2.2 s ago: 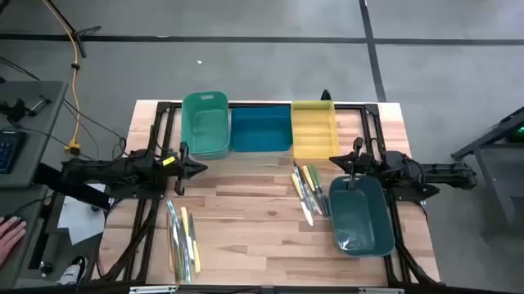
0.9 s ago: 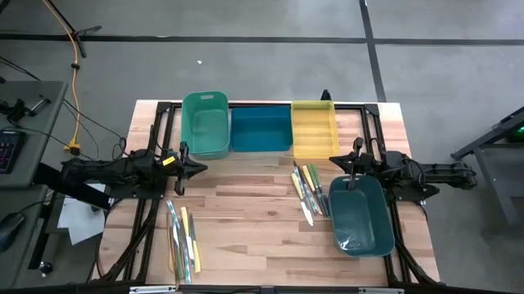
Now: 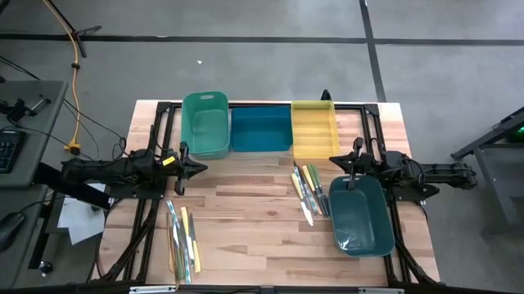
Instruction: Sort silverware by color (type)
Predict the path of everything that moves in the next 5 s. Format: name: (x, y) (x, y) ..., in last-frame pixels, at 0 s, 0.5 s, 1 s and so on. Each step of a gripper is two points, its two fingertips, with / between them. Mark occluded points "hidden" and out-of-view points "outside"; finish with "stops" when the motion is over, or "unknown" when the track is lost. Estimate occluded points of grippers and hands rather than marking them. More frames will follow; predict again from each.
robot's right gripper: (330, 158)/(330, 158) (330, 158)/(330, 158) (330, 158)/(330, 158) (338, 150)/(338, 150) (337, 136)/(337, 133) (293, 155)/(296, 150) (291, 183)/(295, 178) (292, 183)/(297, 179) (290, 184)/(295, 180) (286, 186)/(291, 182) (286, 187)/(290, 183)

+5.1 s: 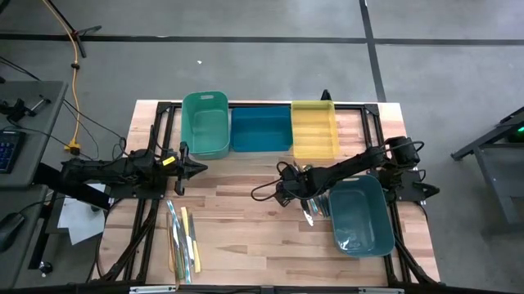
cream-handled knife: (302, 200) (300, 201) (298, 202) (296, 203) (295, 201) (295, 200) (295, 199) (291, 200) (284, 202) (281, 199) (280, 191)
robot's right gripper: (286, 186)/(290, 182) (294, 181)/(299, 177) (292, 188)/(297, 184) (283, 191)/(287, 187) (284, 193)/(288, 189) (285, 192)/(288, 189) (286, 192)/(288, 189) (285, 193)/(287, 190) (270, 198)/(272, 195) (263, 196)/(264, 193) (264, 184)/(265, 180)

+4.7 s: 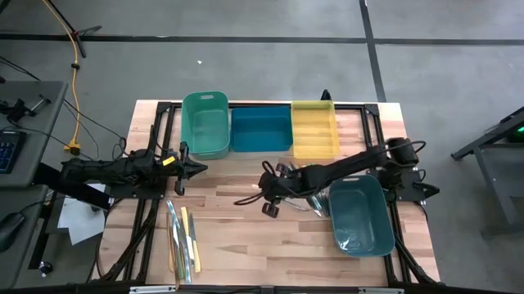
cream-handled knife: (280, 198) (279, 186) (276, 179) (270, 171) (267, 163) (265, 160) (264, 152) (264, 137) (264, 126) (264, 131) (263, 133)
robot's right gripper: (262, 193)/(264, 190) (264, 180)/(265, 176) (268, 180)/(269, 176) (257, 155)/(258, 151) (257, 154)/(258, 150) (257, 155)/(258, 151) (255, 136)/(257, 132) (249, 110)/(250, 107) (250, 122)/(251, 120) (249, 127)/(251, 124) (249, 129)/(252, 121)

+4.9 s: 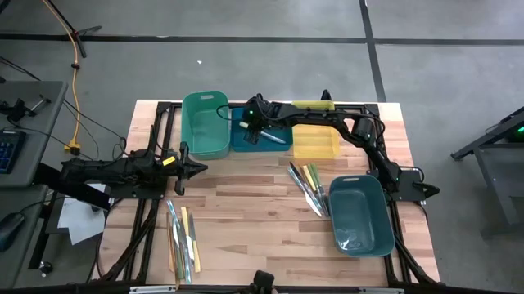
robot's left gripper: (208, 168)/(208, 168) (208, 168)/(208, 168) (207, 167)/(207, 167) (207, 166)/(207, 166) (207, 164)/(206, 168) (206, 178)/(203, 190) (189, 219)/(184, 229) (187, 211)/(180, 217) (183, 206)/(175, 211) (188, 208)/(180, 213) (190, 207)/(182, 212)
robot's right gripper: (248, 129)/(252, 122) (262, 139)/(265, 130) (270, 168)/(271, 156) stops

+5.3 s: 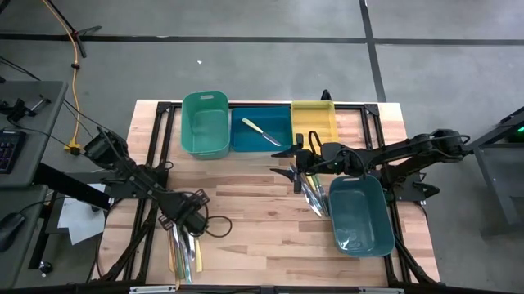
cream-handled knife: (190, 234) (190, 233) (191, 233) (201, 228) (203, 226) (209, 211) (215, 172) (218, 150) (227, 151) (239, 154) (250, 158)
cream-handled knife: (197, 243) (197, 243) (197, 243) (228, 233) stops
robot's left gripper: (192, 207)/(184, 213) (194, 208)/(186, 214) (192, 208)/(185, 212) (191, 209)/(187, 211) (191, 210)/(188, 213) (198, 209)/(196, 213) (227, 171)/(227, 175) (229, 158)/(229, 162) (240, 162)/(241, 166) (256, 164)/(257, 168) (258, 164)/(259, 168)
robot's right gripper: (271, 169)/(271, 156) (271, 169)/(271, 157) (271, 169)/(271, 157) (271, 169)/(271, 157) (271, 169)/(272, 157) (271, 170)/(272, 157) (271, 169)/(271, 157) (270, 169)/(271, 156) (259, 161)/(261, 149) (256, 164)/(257, 153) (254, 167)/(254, 156)

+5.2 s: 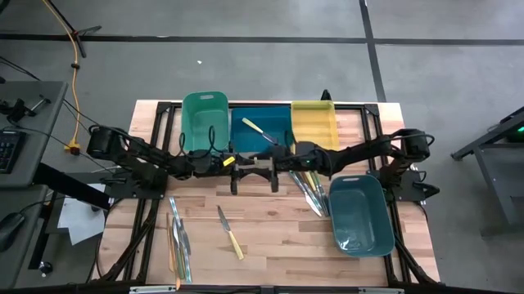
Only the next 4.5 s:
cream-handled knife: (255, 159) (255, 160) (255, 160) (263, 154) (268, 151) (269, 150) (269, 134) (260, 112) (259, 117) (260, 123)
robot's left gripper: (258, 164)/(259, 169) (258, 165)/(258, 169) (258, 164)/(258, 170) (245, 160)/(246, 167) (225, 154)/(225, 160) stops
robot's right gripper: (248, 169)/(249, 158) (248, 166)/(248, 161) (248, 165)/(248, 162) (258, 161)/(258, 159) (260, 157)/(261, 154) (260, 157)/(261, 154) (263, 143)/(264, 141) (257, 110)/(259, 108) (260, 122)/(261, 120) (264, 130)/(265, 128)

